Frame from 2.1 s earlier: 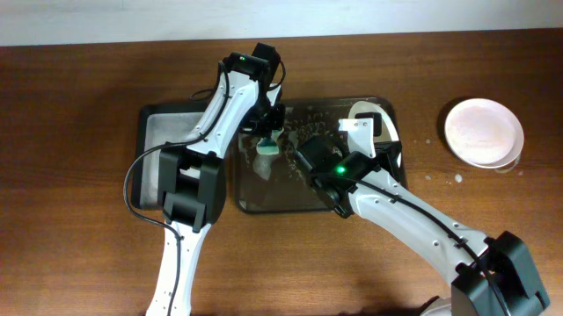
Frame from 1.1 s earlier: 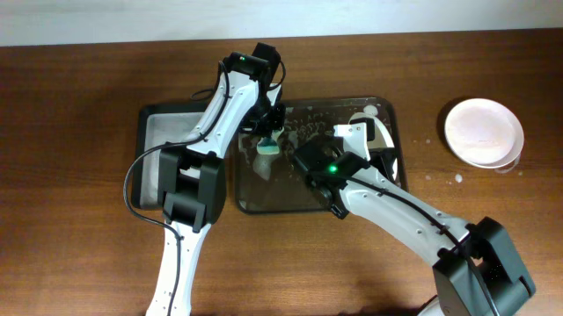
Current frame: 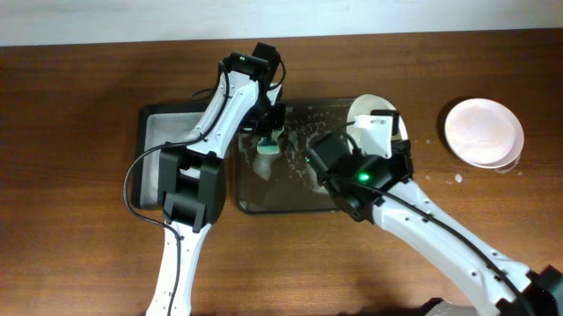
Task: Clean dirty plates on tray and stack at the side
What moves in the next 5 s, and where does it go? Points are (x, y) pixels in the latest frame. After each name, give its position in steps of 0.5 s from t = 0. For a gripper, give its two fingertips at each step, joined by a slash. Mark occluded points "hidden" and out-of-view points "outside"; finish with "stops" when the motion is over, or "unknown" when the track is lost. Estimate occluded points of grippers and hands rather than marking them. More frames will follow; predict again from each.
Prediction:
white plate: (377, 133) (421, 128) (497, 116) (488, 128) (484, 133) stops
green and yellow sponge: (269, 141) (269, 141) (270, 140) (269, 141) (268, 142) (252, 135) (199, 135) (188, 152) (192, 160) stops
robot's left gripper: (273, 136)/(273, 136) (273, 136)/(273, 136) (273, 134)/(273, 134) (274, 134)/(274, 134) (271, 137)/(271, 137) (255, 125)/(255, 125) (184, 120)/(184, 120) (176, 150)/(199, 148) (166, 142)/(207, 138) (155, 124)/(203, 119) (155, 124)/(203, 119)
robot's right gripper: (408, 144)/(408, 144) (464, 144)/(464, 144) (523, 147)/(523, 147) (513, 156)/(516, 159) (501, 126)/(515, 146) (416, 112)/(443, 128) (408, 128)/(435, 143) (403, 127)/(430, 141) (407, 126)/(432, 137) (417, 120)/(453, 129) (421, 121)/(465, 130)

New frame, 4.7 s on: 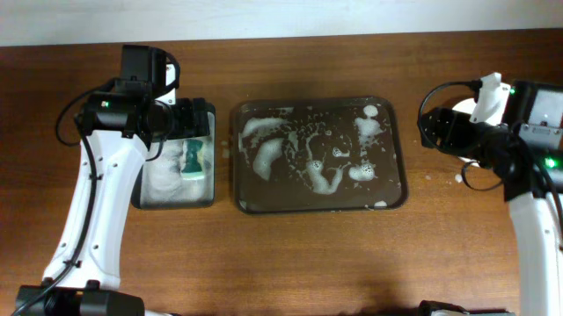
robot's left gripper: (155, 124)/(203, 119) (155, 124)/(203, 119) (155, 125)/(203, 119) (156, 125)/(203, 120) (156, 125)/(203, 120) (156, 125)/(203, 120) (156, 125)/(203, 120) (156, 125)/(203, 120) (118, 110)/(174, 104) (108, 168)/(162, 159) (123, 195)/(172, 188)
robot's right gripper: (419, 120)/(461, 129) (420, 126)/(463, 135) (404, 117)/(455, 105) (386, 182)/(433, 171) (388, 191)/(436, 181) (383, 196)/(428, 187) stops

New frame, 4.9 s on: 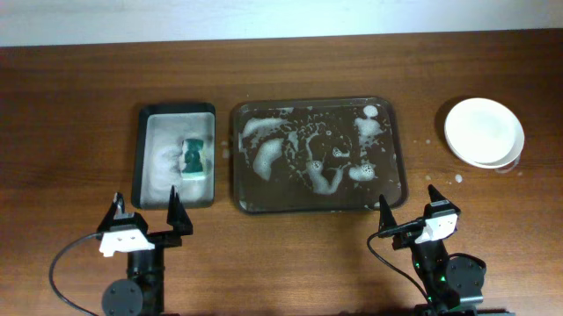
robot's left gripper: (121, 194)/(171, 187) (129, 200)/(177, 193) (134, 204)/(181, 197) stops

